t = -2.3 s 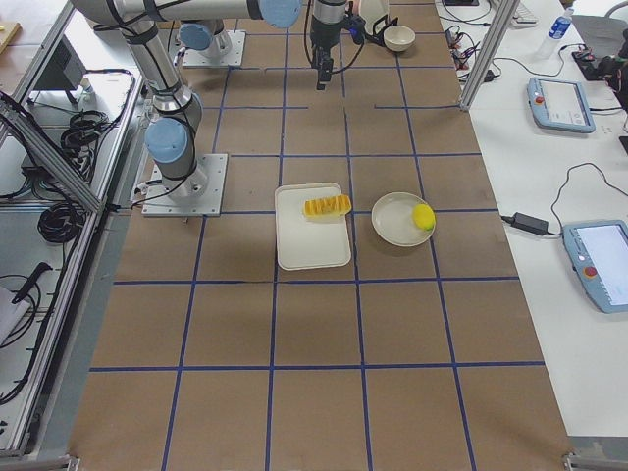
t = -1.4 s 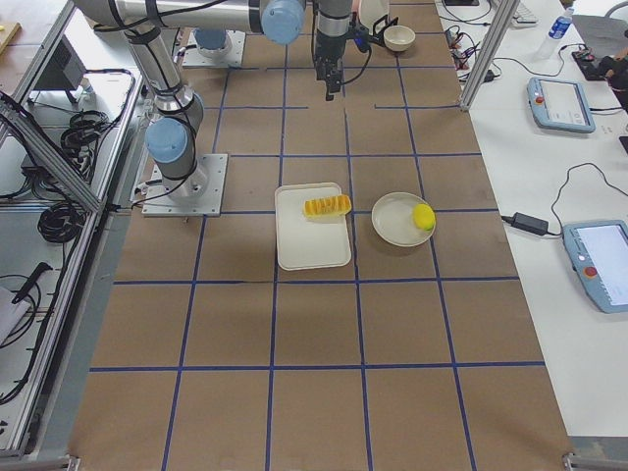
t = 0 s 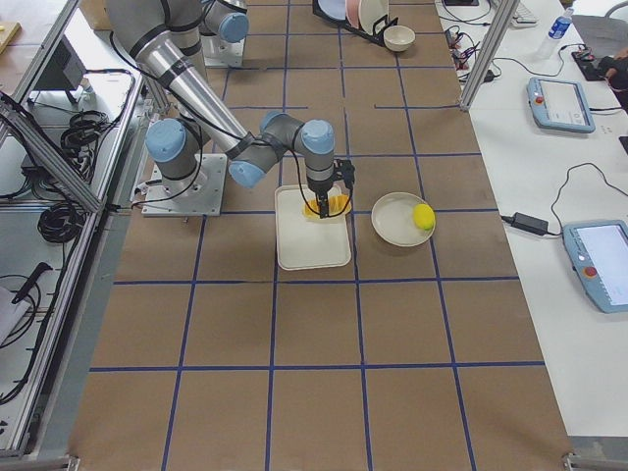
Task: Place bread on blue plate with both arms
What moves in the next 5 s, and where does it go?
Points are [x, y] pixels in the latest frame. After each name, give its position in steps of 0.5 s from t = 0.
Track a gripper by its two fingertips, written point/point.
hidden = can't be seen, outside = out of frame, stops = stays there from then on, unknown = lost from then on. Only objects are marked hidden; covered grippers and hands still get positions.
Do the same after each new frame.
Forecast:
ridged yellow bread: [327, 206] [327, 206] [327, 206] [327, 206] [328, 205] [323, 190] [314, 154] [313, 115] [321, 87] [330, 74] [337, 75]
blue plate: [334, 4] [334, 4] [334, 3] [334, 2] [334, 1] hidden hidden hidden [315, 13] [332, 50] [340, 72]
robot's left gripper: outside outside outside outside/[340, 0] outside outside outside outside outside [335, 35]/[335, 36] [346, 67]/[346, 68]
robot's right gripper: [320, 197]/[323, 218] [327, 197]/[330, 217] [330, 196]/[332, 216] [330, 199]/[333, 216] [332, 206]/[332, 210] [333, 193]/[333, 196] [316, 160]/[317, 162] [317, 110]/[317, 113] [329, 85]/[329, 87] [335, 73]/[335, 75] [337, 75]/[337, 77]

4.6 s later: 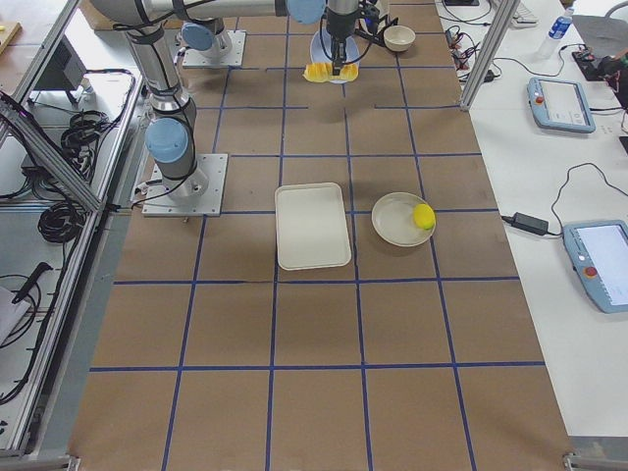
ridged yellow bread: [331, 72] [338, 76] [345, 80] [347, 82] [345, 86] [342, 91] [340, 96] [341, 100] stops
blue plate: [335, 55] [341, 75] [347, 94] [345, 99] [342, 99] stops
robot's left gripper: [337, 41]/[337, 42] [347, 69]/[347, 70] [349, 79]/[349, 79] [351, 67]/[355, 72] [348, 22]/[353, 33] outside outside stops
robot's right gripper: [335, 73]/[335, 75] [338, 76]/[338, 78] [348, 82]/[348, 84] [353, 84]/[353, 86] [347, 81]/[348, 83] [341, 90]/[342, 91] [340, 94]/[341, 96] [339, 92]/[344, 97] [337, 84]/[349, 98] [340, 71]/[352, 86] [356, 69]/[366, 86]

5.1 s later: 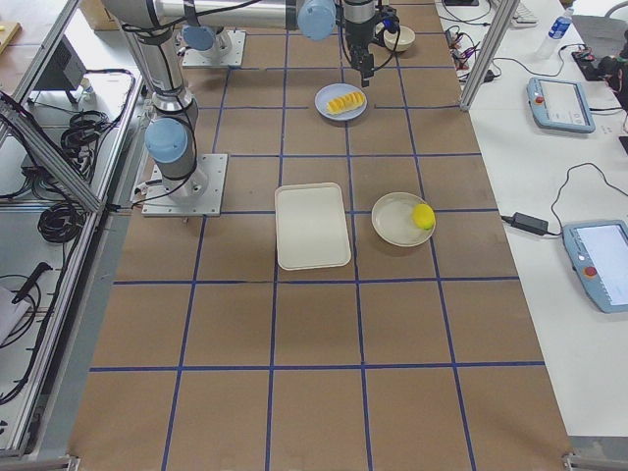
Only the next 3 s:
robot's right gripper: [356, 69]/[365, 86] [338, 59]/[346, 77] [326, 57]/[332, 76] [322, 66]/[328, 85] stops

